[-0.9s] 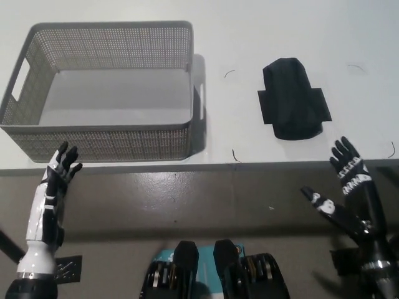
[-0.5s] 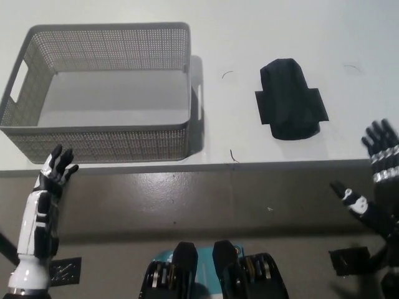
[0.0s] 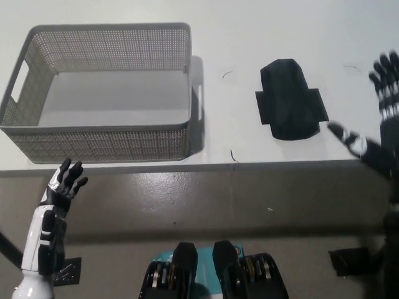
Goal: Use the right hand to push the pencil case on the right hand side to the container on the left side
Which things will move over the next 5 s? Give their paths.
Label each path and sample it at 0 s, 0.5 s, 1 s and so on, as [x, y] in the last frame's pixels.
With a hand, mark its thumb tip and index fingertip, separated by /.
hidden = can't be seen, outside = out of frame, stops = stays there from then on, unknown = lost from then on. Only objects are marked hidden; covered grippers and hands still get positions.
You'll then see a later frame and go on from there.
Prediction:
black pencil case: [290, 100] [291, 99] [291, 99] [291, 99] [275, 100] [243, 104] [220, 107] [216, 103] [220, 104] [226, 107] [227, 107]
left robot hand: [49, 212]/[69, 159] [51, 219]/[71, 162] [47, 226]/[69, 167] [45, 231]/[68, 170] [45, 230]/[69, 169] [44, 228]/[69, 167] [44, 225]/[69, 164] [43, 220]/[68, 159] [43, 215]/[68, 154] [44, 212]/[68, 151] [45, 212]/[70, 150]
right robot hand: [329, 125]/[393, 52] [316, 58]/[367, 2] [301, 65]/[337, 25] [289, 72]/[318, 46] [267, 82]/[297, 61] [235, 85]/[264, 63] [207, 83]/[236, 59] [194, 78]/[225, 50] [197, 78]/[228, 43] [229, 78]/[261, 33] [246, 54]/[290, 5]

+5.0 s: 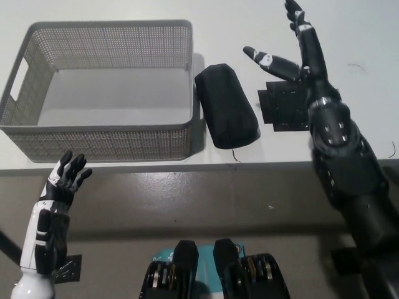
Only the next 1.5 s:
left robot hand: [45, 212]/[70, 150] [45, 211]/[70, 151] [41, 216]/[63, 158] [42, 227]/[62, 170]
right robot hand: [244, 49]/[287, 0] [281, 129]/[328, 73] [309, 210]/[355, 140] [304, 239]/[346, 170]

